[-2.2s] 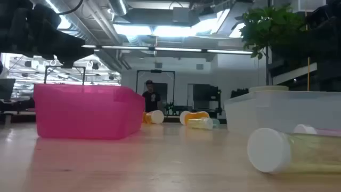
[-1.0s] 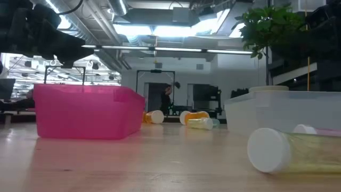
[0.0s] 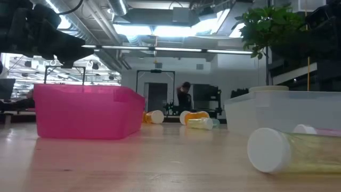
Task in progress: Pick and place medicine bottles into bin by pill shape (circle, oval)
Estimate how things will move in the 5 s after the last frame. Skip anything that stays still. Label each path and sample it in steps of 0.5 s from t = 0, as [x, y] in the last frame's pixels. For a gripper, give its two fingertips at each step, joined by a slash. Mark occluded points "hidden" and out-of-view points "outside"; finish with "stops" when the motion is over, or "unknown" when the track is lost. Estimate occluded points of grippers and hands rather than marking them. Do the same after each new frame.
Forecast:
robot's left gripper: [93, 53]/[85, 45] [93, 53]/[85, 45] [93, 53]/[85, 45] [93, 53]/[85, 45] [93, 53]/[85, 44] [93, 51]/[86, 38] [97, 35]/[92, 21] [119, 38]/[118, 26] [147, 51]/[152, 42] [160, 73]/[168, 68] [138, 91]/[148, 89]
robot's right gripper: [284, 43]/[270, 52] [278, 50]/[265, 60] [259, 45]/[250, 54] [245, 23]/[240, 38] [243, 34]/[239, 48] [242, 52]/[239, 65] [233, 50]/[233, 60] stops

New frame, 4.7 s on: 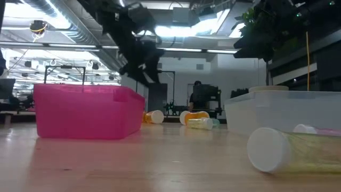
robot's left gripper: [149, 87]/[158, 85] [131, 96]/[141, 94] [129, 111]/[138, 110] [138, 109]/[147, 107] [86, 89]/[95, 93] [93, 110]/[99, 114] [114, 109]/[119, 111] [129, 103]/[122, 107] [126, 110]/[117, 114] [121, 118]/[111, 120] [120, 116]/[112, 119]
robot's right gripper: [232, 51]/[232, 60] [232, 51]/[232, 60] [232, 51]/[232, 60] [233, 53]/[233, 61] [233, 55]/[234, 62] [233, 54]/[233, 62] [233, 55]/[234, 62] [234, 55]/[234, 63] [235, 57]/[235, 64] [235, 58]/[235, 65] [236, 59]/[236, 67]

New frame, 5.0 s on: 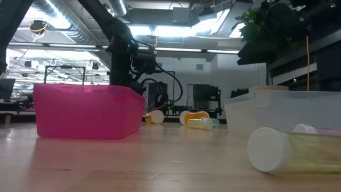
orange pill bottle: hidden hidden hidden [122, 51] [126, 82] hidden hidden hidden hidden hidden hidden
robot's left gripper: [120, 116]/[112, 119] [114, 101]/[108, 104] [135, 61]/[131, 58] [133, 48]/[125, 42] [134, 49]/[127, 43] [142, 48]/[140, 49] [150, 72]/[153, 74] [155, 96]/[157, 98] [157, 113]/[159, 116] [141, 99]/[143, 101] [128, 103]/[131, 103]

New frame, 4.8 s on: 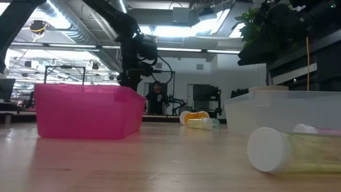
orange pill bottle: hidden hidden hidden hidden [124, 62] [120, 60] [119, 90] hidden hidden hidden hidden
robot's left gripper: [128, 99]/[132, 99] [127, 110]/[130, 110] [121, 120]/[123, 121] [121, 108]/[122, 108] [124, 63]/[124, 58] [124, 51]/[121, 44] [121, 51]/[117, 42] [130, 36]/[128, 28] [122, 64]/[125, 60] [122, 74]/[120, 70] [122, 74]/[120, 70]
robot's right gripper: [236, 60]/[236, 67] [236, 60]/[236, 67] [236, 60]/[236, 67] [236, 60]/[236, 67] [236, 60]/[236, 67] [236, 60]/[236, 67] [236, 59]/[236, 67] [236, 59]/[236, 67] [236, 59]/[236, 67] [233, 54]/[233, 63] [222, 10]/[220, 26]

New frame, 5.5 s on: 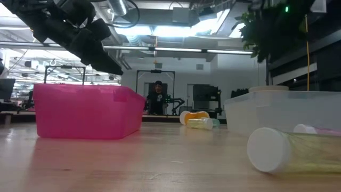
robot's right gripper: [258, 66]/[268, 66] [266, 102]/[281, 100] [261, 115]/[276, 114] [262, 122]/[277, 121] [263, 128]/[278, 126] [264, 130]/[279, 127] [270, 132]/[284, 128] [265, 122]/[280, 119] [266, 121]/[281, 119] [274, 130]/[290, 128] [275, 130]/[287, 129]

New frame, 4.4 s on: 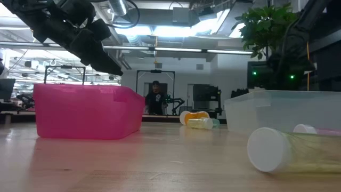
robot's right gripper: [273, 128]/[289, 127] [274, 130]/[288, 128] [275, 132]/[285, 131] [266, 129]/[275, 129] [238, 106]/[244, 105] [260, 64]/[261, 65] [268, 57]/[263, 59] [269, 55]/[264, 60] [226, 48]/[229, 51] [204, 86]/[209, 87] [188, 118]/[195, 116]

